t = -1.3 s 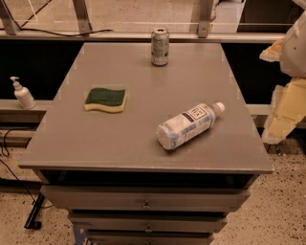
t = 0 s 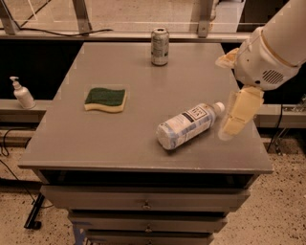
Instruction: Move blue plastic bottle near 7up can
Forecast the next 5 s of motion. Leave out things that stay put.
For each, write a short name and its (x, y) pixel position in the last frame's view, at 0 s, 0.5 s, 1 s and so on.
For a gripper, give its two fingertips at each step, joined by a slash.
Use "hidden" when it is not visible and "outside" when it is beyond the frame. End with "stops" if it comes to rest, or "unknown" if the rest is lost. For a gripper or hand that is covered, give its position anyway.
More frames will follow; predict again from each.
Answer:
blue and white plastic bottle: (188, 126) (188, 126) (188, 126) (188, 126) (189, 114) (192, 103) (191, 101) (190, 92) (190, 70) (191, 56) (193, 57)
robot gripper: (223, 137)/(217, 63) (219, 141)/(210, 76) (214, 144)/(204, 90) (208, 141)/(200, 102) (210, 124)/(205, 97) (213, 112)/(210, 88) (212, 110)/(209, 86) (210, 102)/(208, 78) (208, 80)/(207, 57) (208, 65)/(207, 44) (208, 66)/(208, 46)

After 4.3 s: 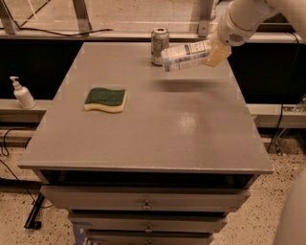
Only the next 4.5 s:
blue and white plastic bottle: (190, 55) (192, 56) (194, 58) (193, 59) (189, 59) (187, 59) (188, 63) (189, 66) (190, 68) (191, 70)
robot gripper: (207, 65)/(207, 44) (208, 65)/(207, 46) (209, 66)/(208, 47) (208, 67)/(207, 49) (204, 66)/(204, 47) (203, 67)/(202, 45) (204, 73)/(204, 42) (211, 76)/(211, 36) (232, 72)/(230, 22) (258, 67)/(253, 8)

